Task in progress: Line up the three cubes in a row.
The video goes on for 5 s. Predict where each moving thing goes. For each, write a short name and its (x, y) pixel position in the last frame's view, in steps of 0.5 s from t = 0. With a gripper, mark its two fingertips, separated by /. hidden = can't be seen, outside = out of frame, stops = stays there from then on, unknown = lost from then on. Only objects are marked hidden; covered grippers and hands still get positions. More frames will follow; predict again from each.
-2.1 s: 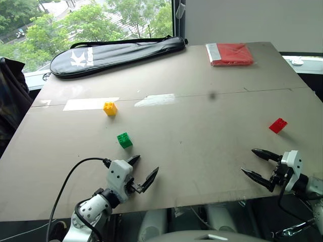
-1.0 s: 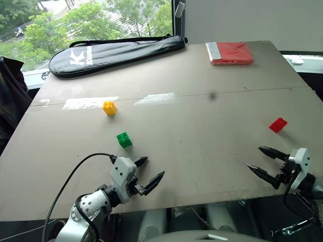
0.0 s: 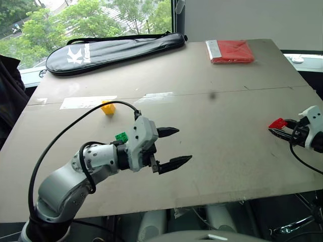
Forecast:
red cube: (278, 125) (253, 123) (222, 118) (211, 122) stops
green cube: (122, 140) hidden hidden hidden hidden hidden (119, 141) (122, 140) (123, 138) (153, 133) (189, 127)
left gripper: (179, 130)/(192, 156) (169, 125)/(181, 149) (157, 121)/(167, 143) (158, 120)/(166, 143) (158, 121)/(166, 144) (147, 124)/(159, 145) (115, 122)/(133, 136) (112, 130)/(125, 144) (121, 136)/(129, 143) (152, 130)/(157, 138) (188, 124)/(191, 133)
right gripper: (281, 120)/(268, 129) (255, 118)/(248, 124) (223, 114)/(217, 119) (215, 117)/(205, 122) (219, 117)/(201, 122) (222, 120)/(203, 126) (220, 121)/(203, 136) (210, 143)/(204, 168) (211, 141)/(207, 170) (222, 138)/(215, 164) (236, 134)/(225, 156)

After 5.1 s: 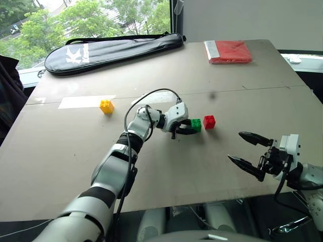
green cube: (196, 126) (191, 124) (188, 125) stops
yellow cube: (106, 107) (106, 107) (106, 107) (106, 107) (104, 109) (109, 106) (108, 106) (127, 115) (166, 131) (170, 130) (170, 130)
left gripper: (196, 123)/(198, 132) (191, 121)/(193, 130) (187, 120)/(190, 132) (182, 119)/(186, 136) (151, 118)/(160, 133) (107, 104)/(126, 110) (101, 104)/(116, 105) (126, 112)/(135, 115) (172, 127)/(174, 137) (176, 125)/(177, 137) (166, 124)/(168, 142)
right gripper: (238, 133)/(227, 155) (239, 132)/(228, 154) (239, 131)/(228, 153) (239, 130)/(228, 152) (235, 124)/(225, 147) (229, 117)/(221, 141) (227, 117)/(219, 141) (232, 123)/(222, 145) (238, 131)/(229, 154) (238, 133)/(228, 156) (237, 133)/(228, 157)

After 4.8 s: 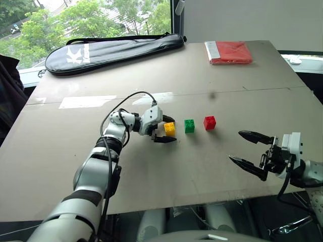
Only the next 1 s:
left gripper: (175, 120)/(177, 139) (152, 129)/(153, 147) (143, 143)/(156, 159)
right gripper: (238, 132)/(228, 156) (236, 135)/(227, 158) (243, 143)/(231, 161)

